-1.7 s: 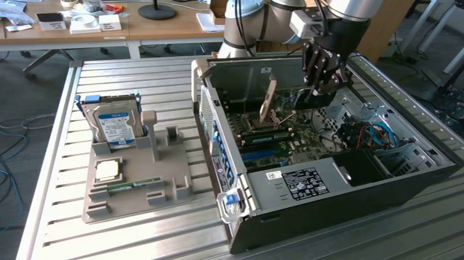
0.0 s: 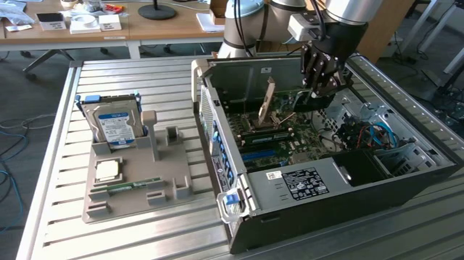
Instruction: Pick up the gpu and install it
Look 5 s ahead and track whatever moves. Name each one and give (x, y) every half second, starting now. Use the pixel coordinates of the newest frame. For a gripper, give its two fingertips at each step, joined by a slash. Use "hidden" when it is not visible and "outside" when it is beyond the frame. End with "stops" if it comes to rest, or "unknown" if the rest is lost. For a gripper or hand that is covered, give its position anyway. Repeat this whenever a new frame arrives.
graphics card with metal bracket: (294, 102) (292, 102) (291, 103) (289, 104) (288, 106) (287, 107) (287, 108) (286, 110) (285, 112) (284, 113) (284, 115)
gripper: (306, 95)/(309, 101) (305, 95)/(309, 101) (302, 96)/(306, 102) (301, 97)/(305, 103) (300, 99)/(304, 105) (300, 100)/(303, 106) (299, 102)/(303, 107) (298, 105)/(301, 110) (298, 105)/(301, 111) (297, 106)/(300, 112) (296, 109)/(299, 114)

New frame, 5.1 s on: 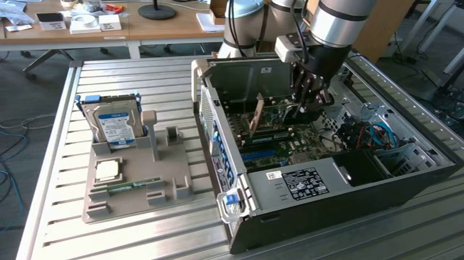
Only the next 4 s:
graphics card with metal bracket: (283, 116) (282, 116) (281, 117) (280, 118) (280, 119) (279, 121) (278, 122) (277, 124) (276, 125)
gripper: (295, 109)/(299, 115) (295, 109)/(298, 115) (292, 110)/(296, 116) (291, 112)/(294, 118) (291, 113)/(294, 119) (291, 113)/(294, 119) (289, 115)/(292, 121) stops

